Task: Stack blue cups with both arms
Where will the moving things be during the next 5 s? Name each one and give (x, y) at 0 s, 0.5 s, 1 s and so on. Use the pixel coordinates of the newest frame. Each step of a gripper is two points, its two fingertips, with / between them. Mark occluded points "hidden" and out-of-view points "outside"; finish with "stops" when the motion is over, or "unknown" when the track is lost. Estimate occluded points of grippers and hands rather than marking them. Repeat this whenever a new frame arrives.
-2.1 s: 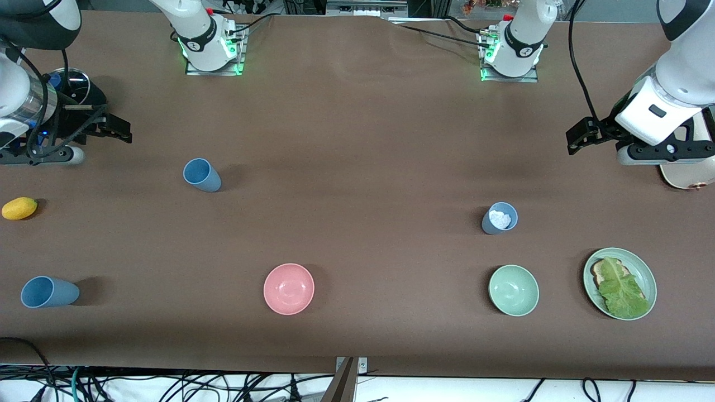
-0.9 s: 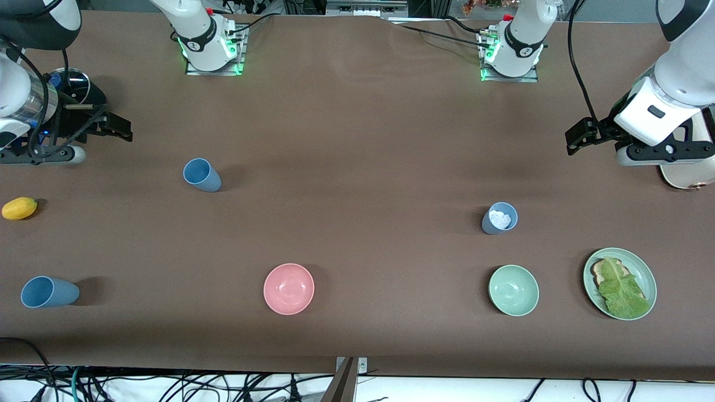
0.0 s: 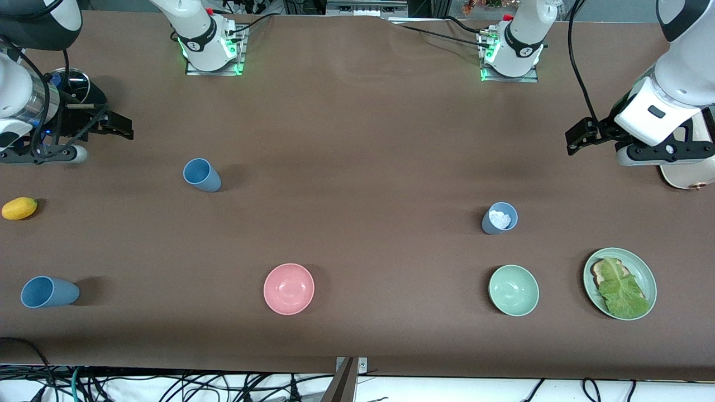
empty blue cup: (201, 175) (201, 175) (201, 175) (201, 175) (201, 175) (201, 175) (201, 175) (201, 176) (209, 178) (247, 181) (285, 184)
blue cup with white contents: (499, 219) (499, 219) (499, 219) (499, 219) (499, 219) (499, 219) (499, 219) (499, 219) (496, 218) (476, 214) (456, 210)
robot's left gripper: (571, 150)/(615, 149) (571, 150)/(615, 148) (571, 150)/(615, 148) (571, 150)/(615, 148) (571, 150)/(615, 148) (570, 150)/(614, 149) (545, 168)/(584, 167) (518, 202)/(552, 202) (501, 215)/(530, 215) (509, 216)/(515, 217) (482, 213)/(482, 213)
robot's right gripper: (89, 137)/(130, 136) (89, 137)/(130, 136) (91, 136)/(133, 134) (111, 151)/(149, 149) (153, 173)/(185, 171) (166, 170)/(196, 168) (172, 173)/(197, 170) (183, 174)/(192, 173) (187, 179)/(188, 179) (223, 183)/(225, 183) (282, 180)/(284, 180)

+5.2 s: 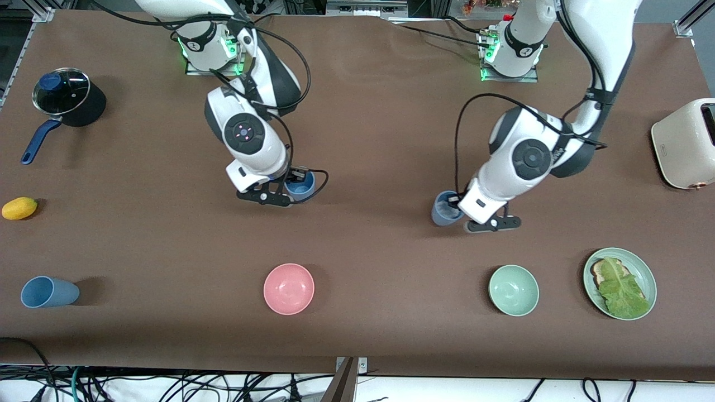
empty blue cup: (299, 185) (254, 186) (243, 180) (270, 169) (302, 161) (332, 161) (361, 161) (382, 162) (382, 165) (382, 169) (381, 174)
blue cup with white contents: (448, 209) (402, 187) (382, 181) stops
robot's left gripper: (462, 206)/(463, 206) (413, 182)/(414, 182) (391, 176)/(391, 176) (389, 179)/(411, 174) (440, 170)/(478, 164) (520, 165)/(562, 168) (562, 152)/(606, 156) (575, 138)/(619, 141) stops
robot's right gripper: (286, 180)/(287, 180) (230, 187)/(231, 187) (222, 179)/(224, 179) (245, 171)/(246, 171) (293, 149)/(295, 149) (356, 146)/(357, 147) (370, 149)/(372, 149) (368, 153)/(369, 153) (370, 158)/(371, 159) (368, 161)/(369, 162) (354, 163)/(372, 170)

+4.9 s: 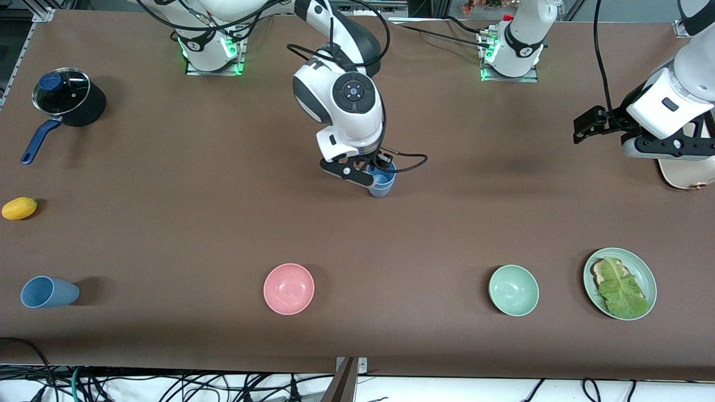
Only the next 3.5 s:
robot's right gripper: (359, 163)/(372, 167) (310, 170)/(339, 177) (211, 171)/(246, 174) (133, 144)/(175, 147) (99, 145)/(140, 146) (87, 129)/(129, 130) (71, 126)/(116, 129) (68, 125)/(114, 128)

